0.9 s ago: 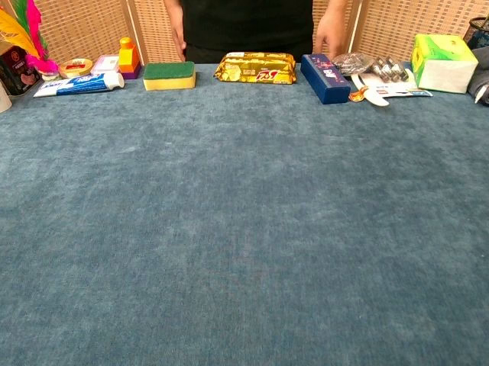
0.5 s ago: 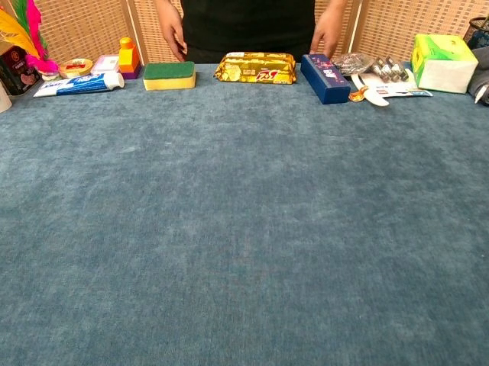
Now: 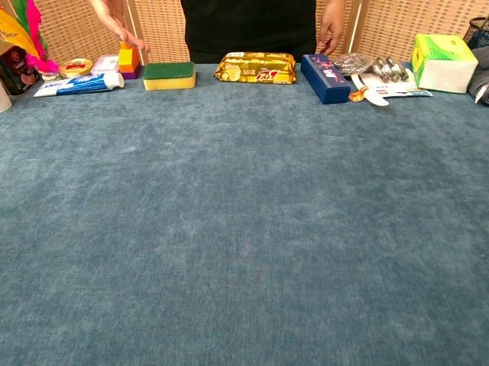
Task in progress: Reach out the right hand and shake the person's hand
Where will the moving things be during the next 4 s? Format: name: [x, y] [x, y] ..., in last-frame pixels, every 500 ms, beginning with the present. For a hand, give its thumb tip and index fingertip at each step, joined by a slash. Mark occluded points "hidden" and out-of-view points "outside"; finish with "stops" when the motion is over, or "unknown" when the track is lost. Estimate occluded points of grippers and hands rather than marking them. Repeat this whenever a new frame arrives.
human hand on the left: [125, 40]/[147, 50] [251, 49]/[267, 74] [385, 18]/[409, 58] [412, 11]/[444, 70] [415, 9]/[459, 68] [418, 6]/[455, 57] [424, 8]/[451, 56] [426, 9]/[452, 59] [427, 11]/[454, 60]
human hand on the right: [320, 47]/[323, 56] [319, 40]/[318, 51] outside [322, 24]/[321, 37] outside outside outside outside outside
black and grey robot hand: outside outside outside [437, 0]/[419, 6] [380, 2]/[375, 40] [345, 35]/[352, 66] [349, 76]/[359, 73] [355, 81]/[359, 75] [357, 85]/[358, 76]

